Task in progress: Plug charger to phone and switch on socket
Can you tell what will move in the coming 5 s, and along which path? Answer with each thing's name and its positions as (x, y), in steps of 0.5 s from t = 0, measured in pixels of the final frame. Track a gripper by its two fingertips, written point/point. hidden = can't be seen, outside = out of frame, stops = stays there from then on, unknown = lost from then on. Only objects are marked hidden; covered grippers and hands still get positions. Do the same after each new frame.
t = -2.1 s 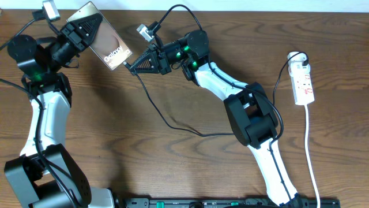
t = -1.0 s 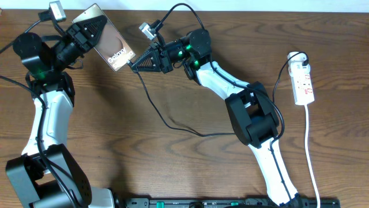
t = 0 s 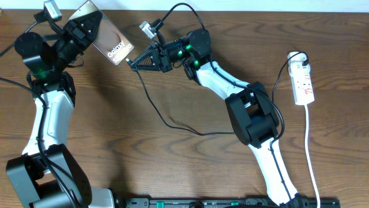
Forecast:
Galaxy smartphone: (101, 32) (102, 33) (103, 34) (104, 35) (104, 35) (104, 35) (104, 36) (104, 36) (106, 37) stops
robot's left gripper: (99, 13)/(100, 13) (101, 14)/(101, 14) (102, 15)/(102, 15) (103, 16)/(104, 16) (104, 16)/(104, 16) (103, 16)/(104, 16) (104, 16)/(104, 16) (104, 17)/(104, 16) (106, 18)/(106, 18) (107, 19)/(107, 19) (112, 19)/(112, 19)

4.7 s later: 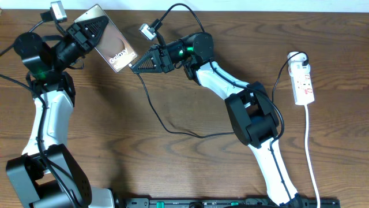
Galaxy smartphone: (107, 38) (110, 38) (110, 38) (110, 38) (107, 38) (83, 37) (83, 37) (84, 39) stops
black charger cable: (218, 134) (218, 135) (218, 135) (218, 135) (219, 135) (222, 139) (227, 143) (237, 149) (251, 155) (250, 158) (250, 158)
robot's left gripper: (107, 19)/(107, 19) (111, 19)/(112, 18) (112, 19)/(112, 19) (112, 19)/(112, 19) (108, 18)/(108, 18) (79, 18)/(79, 17) (79, 18)/(79, 17) (81, 21)/(81, 21) stops
robot's right gripper: (134, 70)/(134, 70) (135, 69)/(135, 69) (135, 69)/(135, 69) (135, 70)/(135, 70) (137, 68)/(137, 68) (142, 67)/(142, 67) (161, 62)/(161, 62) (186, 73)/(186, 73) (219, 67)/(219, 67) (206, 69)/(231, 70) (196, 78)/(221, 81)

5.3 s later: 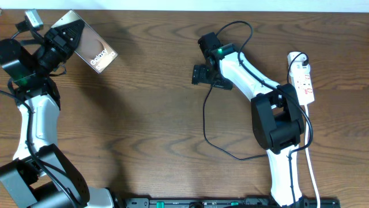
black charger cable: (250, 158) (250, 158) (250, 158) (249, 158) (249, 158) (249, 158) (249, 158) (249, 158) (248, 157) (247, 155) (240, 152)
robot's right gripper: (197, 81)/(222, 85) (199, 80)/(220, 85) (204, 83)/(211, 85) (202, 82)/(211, 85) (207, 83)/(207, 83) (206, 82)/(206, 83) (203, 81)/(210, 82) (200, 82)/(206, 83) (202, 82)/(203, 82) (200, 79)/(200, 79) (177, 75)/(177, 75)

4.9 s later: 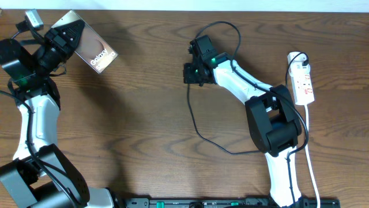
Galaxy smartphone: (85, 42) (89, 41) (93, 41) (99, 38) (104, 35) (107, 35) (108, 36) (113, 36) stops
black charger cable: (242, 153) (234, 149) (228, 145) (225, 141) (223, 139) stops
robot's left gripper: (82, 22)/(82, 22) (82, 22)/(82, 22) (94, 22)/(94, 22) (100, 15)/(100, 15) (102, 15)/(102, 15) (106, 15)/(106, 15) (108, 16)/(108, 16) (113, 17)/(113, 16) stops
robot's right gripper: (185, 76)/(185, 76) (154, 76)/(154, 76) (148, 76)/(148, 76) (146, 72)/(146, 72) (142, 72)/(142, 72) stops

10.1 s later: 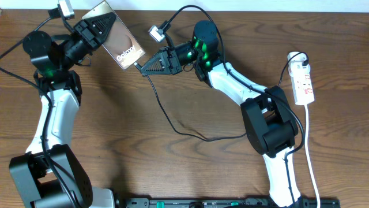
Galaxy smartphone: (114, 35) (114, 35) (115, 35) (115, 34) (118, 36) (96, 36) (94, 39) (113, 64) (133, 83) (141, 92) (141, 92)
black charger cable: (223, 138) (223, 138) (223, 138) (223, 137) (223, 138) (215, 131) (213, 131) (213, 146) (224, 160) (228, 166) (228, 166)
robot's left gripper: (115, 16)/(115, 15) (115, 16)/(115, 15) (115, 15)/(115, 15) (115, 14)/(116, 14) (119, 16)/(119, 16) (94, 17)/(94, 16) (91, 18)/(91, 18) (116, 50)/(116, 49) (139, 74)/(139, 74) (140, 80)/(141, 80) (139, 81)/(142, 78)
robot's right gripper: (142, 71)/(142, 71) (143, 70)/(143, 70) (143, 69)/(143, 69) (142, 68)/(142, 68) (143, 67)/(141, 64) (144, 66)/(144, 64) (173, 68)/(186, 74) (192, 55)/(216, 54) (194, 56)/(219, 55) stops

